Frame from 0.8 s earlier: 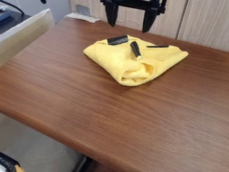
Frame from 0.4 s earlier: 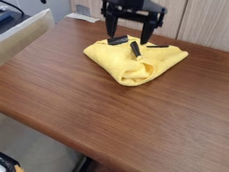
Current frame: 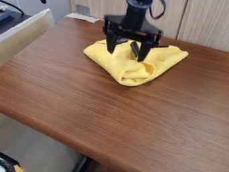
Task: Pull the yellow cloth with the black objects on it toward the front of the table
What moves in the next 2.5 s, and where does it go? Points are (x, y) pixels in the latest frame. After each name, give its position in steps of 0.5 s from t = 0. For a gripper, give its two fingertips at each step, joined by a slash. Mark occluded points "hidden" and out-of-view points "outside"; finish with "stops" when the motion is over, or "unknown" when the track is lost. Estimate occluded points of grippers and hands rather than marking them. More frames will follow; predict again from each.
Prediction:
yellow cloth: (135, 60) (134, 61) (125, 68) (114, 77) (108, 83) (107, 84)
thin black stick: (158, 46) (158, 46) (151, 52) (142, 59) (137, 63) (136, 64)
black robot gripper: (111, 53)/(140, 61) (110, 69)/(137, 73) (99, 79)/(127, 83) (85, 90)/(114, 95) (73, 99)/(105, 106) (74, 97)/(106, 104)

